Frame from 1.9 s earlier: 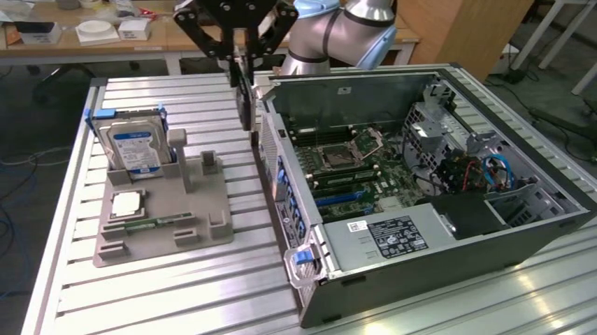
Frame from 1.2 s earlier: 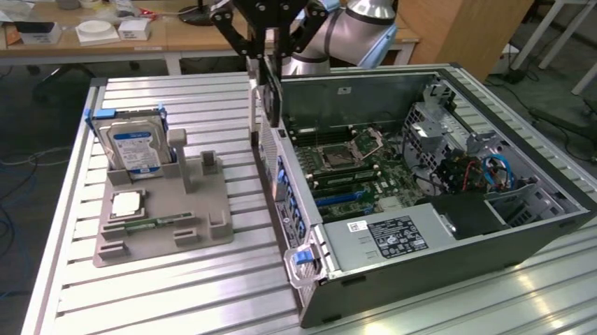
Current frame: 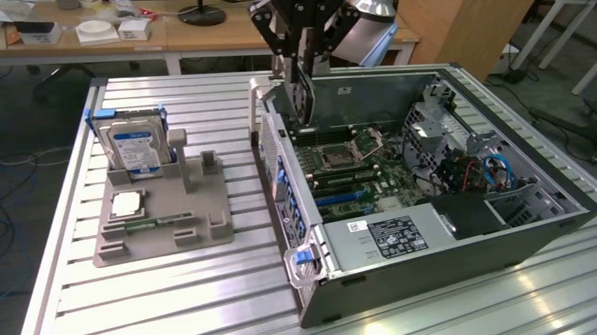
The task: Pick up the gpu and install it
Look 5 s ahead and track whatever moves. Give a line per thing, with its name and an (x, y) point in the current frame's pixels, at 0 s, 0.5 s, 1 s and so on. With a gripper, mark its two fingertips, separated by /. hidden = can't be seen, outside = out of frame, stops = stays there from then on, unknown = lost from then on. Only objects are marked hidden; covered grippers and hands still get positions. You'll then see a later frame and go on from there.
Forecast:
graphics card: (298, 86) (310, 84) (323, 83) (336, 82) (349, 81) (361, 80) (371, 78) (381, 77) stops
gripper: (305, 79)/(294, 80) (317, 78)/(306, 79) (331, 77)/(320, 78) (345, 76)/(335, 77) (358, 75)/(348, 76) (372, 74)/(362, 75) (385, 73)/(376, 73) (394, 72)/(384, 73) stops

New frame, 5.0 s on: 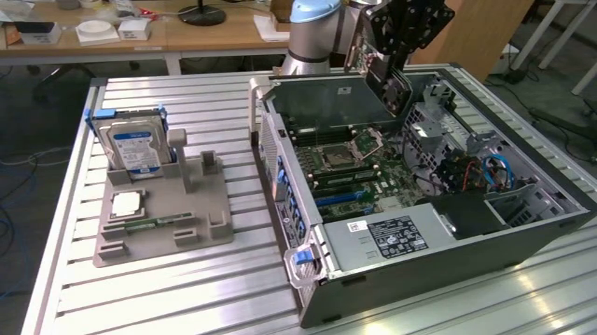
graphics card: (381, 77) (379, 77) (377, 77) (375, 77) (373, 77) (371, 77) (370, 77) (369, 78) stops

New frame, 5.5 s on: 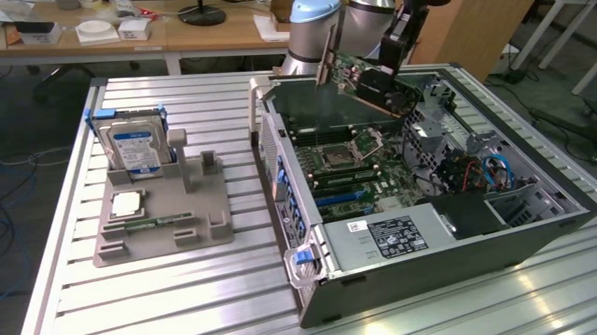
graphics card: (367, 83) (365, 85) (364, 86) (363, 88) (362, 90) (361, 92) (361, 94) (360, 96) (360, 99) (359, 101) (361, 105)
gripper: (387, 79)/(384, 84) (386, 80)/(383, 85) (385, 81)/(383, 86) (384, 81)/(383, 87) (383, 82)/(383, 88) (382, 83)/(383, 89) (381, 84)/(383, 90) (381, 85)/(383, 92) (380, 87)/(384, 94) (379, 92)/(382, 99) (380, 94)/(384, 100)

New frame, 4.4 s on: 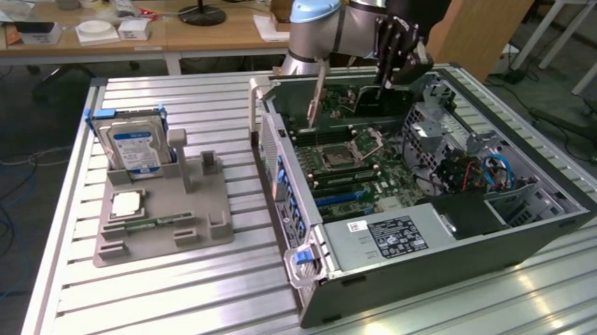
graphics card: (359, 100) (360, 104) (361, 108) (362, 113) (361, 118) (361, 123) (360, 128) (359, 133) (358, 138) (358, 143) (356, 149)
gripper: (379, 91)/(382, 98) (380, 94)/(384, 100) (381, 96)/(386, 102) (381, 100)/(386, 107) (380, 106)/(385, 112) (380, 112)/(385, 119) (379, 117)/(384, 124) (378, 122)/(382, 128) (377, 126)/(381, 133) (379, 131)/(383, 138) (378, 136)/(382, 143)

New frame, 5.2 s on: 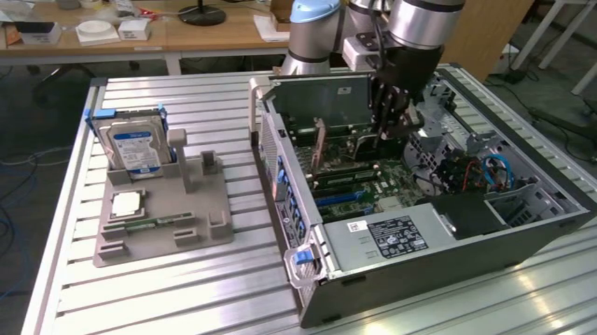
graphics card: (355, 151) (352, 155) (350, 159) (350, 163) (349, 167) (348, 171) (347, 174) (345, 177) (344, 179) (341, 182) (340, 183)
gripper: (376, 138)/(380, 145) (370, 143)/(373, 150) (369, 147)/(373, 153) (370, 151)/(373, 158) (370, 156)/(374, 162) (368, 160)/(372, 167) (364, 163)/(367, 170) (363, 166)/(366, 172) (361, 168)/(365, 175) (358, 171)/(362, 178) (355, 172)/(359, 179)

